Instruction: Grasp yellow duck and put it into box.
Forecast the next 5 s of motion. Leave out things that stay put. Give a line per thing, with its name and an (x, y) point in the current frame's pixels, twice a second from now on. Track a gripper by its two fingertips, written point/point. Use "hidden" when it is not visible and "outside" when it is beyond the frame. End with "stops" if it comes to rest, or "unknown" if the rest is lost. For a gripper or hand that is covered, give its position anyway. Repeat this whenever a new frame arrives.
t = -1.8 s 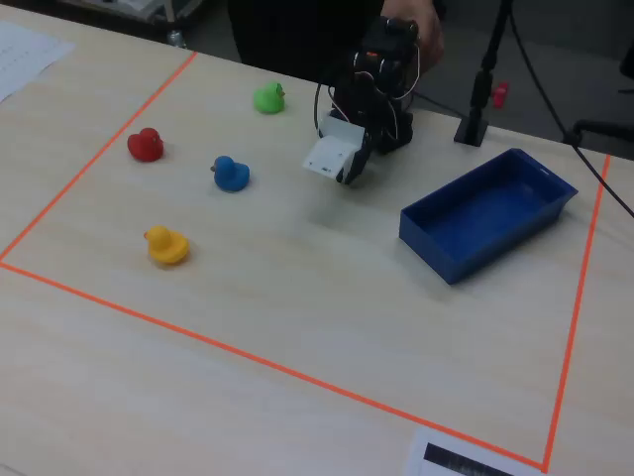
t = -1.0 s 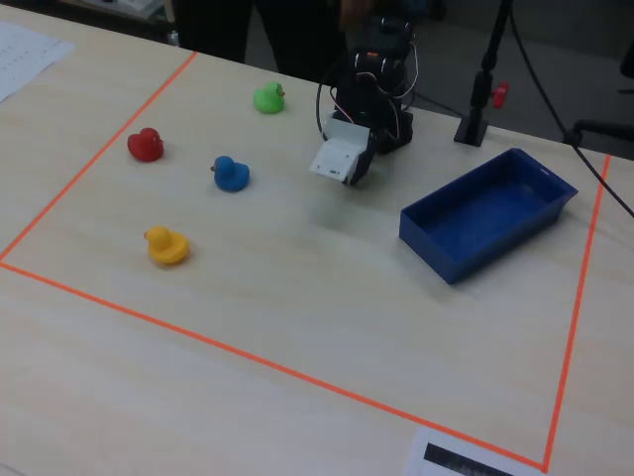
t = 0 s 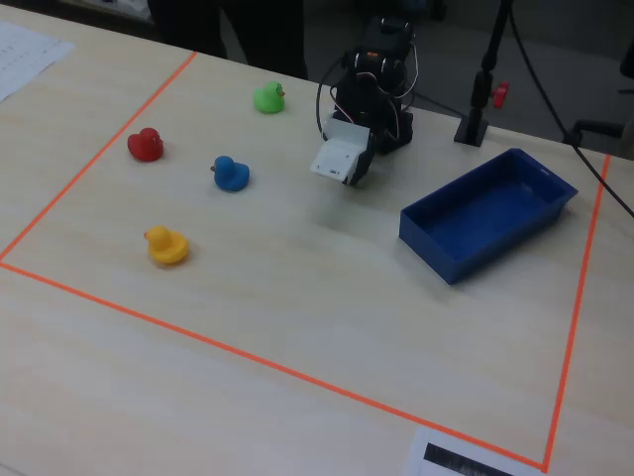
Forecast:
gripper: (350, 186)/(350, 186) (350, 186)/(350, 186) (350, 186)/(350, 186) (340, 190)/(340, 190) (286, 177)/(289, 178) (230, 191)/(235, 196) (243, 206)/(253, 216) (193, 212)/(200, 220) (173, 225)/(180, 236) (155, 230)/(162, 248) (142, 250)/(148, 269)

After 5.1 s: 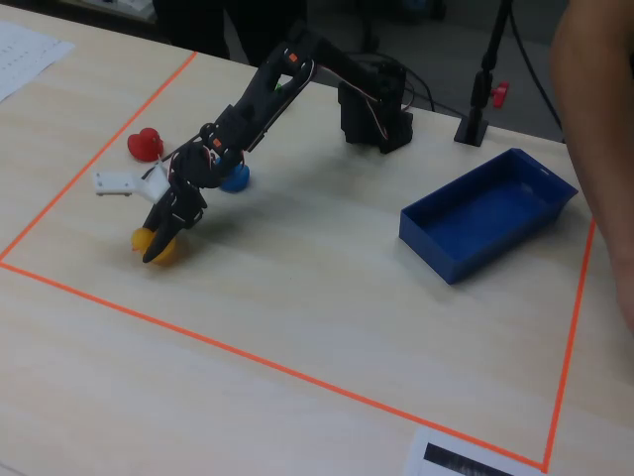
yellow rubber duck: (155, 246) (164, 233) (231, 192) (328, 161) hidden hidden hidden (505, 186) stops
gripper: (139, 254)/(143, 269) (143, 243)/(143, 245) (214, 207)/(215, 209) (328, 175)/(332, 177) (428, 157)/(433, 157) (483, 187)/(489, 188) (488, 207)/(508, 210) (453, 202)/(456, 202) (338, 181)/(338, 181) (348, 184)/(348, 184) (348, 190)/(348, 190)

